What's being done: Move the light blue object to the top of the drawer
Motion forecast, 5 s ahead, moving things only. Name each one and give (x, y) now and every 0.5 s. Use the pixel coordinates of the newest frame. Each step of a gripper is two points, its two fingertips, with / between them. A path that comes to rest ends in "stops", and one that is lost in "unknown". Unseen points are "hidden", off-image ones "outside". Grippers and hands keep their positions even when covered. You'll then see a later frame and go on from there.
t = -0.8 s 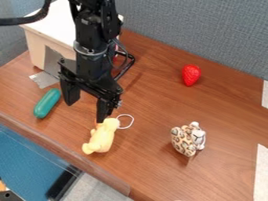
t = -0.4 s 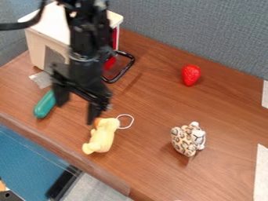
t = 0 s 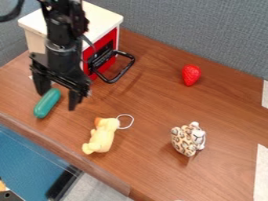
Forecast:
teal toy cucumber: (47, 103) (47, 104) (49, 108) (51, 109) (51, 108) (51, 108) (51, 108) (51, 108) (50, 109) (55, 101) (65, 68)
black robot gripper: (43, 94)/(72, 109) (40, 94)/(67, 105) (44, 99)/(60, 106) (53, 73)/(62, 76) (58, 44)/(64, 45) (42, 66)/(65, 71) (34, 91)/(66, 100) (33, 110)/(61, 118) (36, 117)/(57, 123) (44, 108)/(62, 114) (53, 74)/(72, 80)

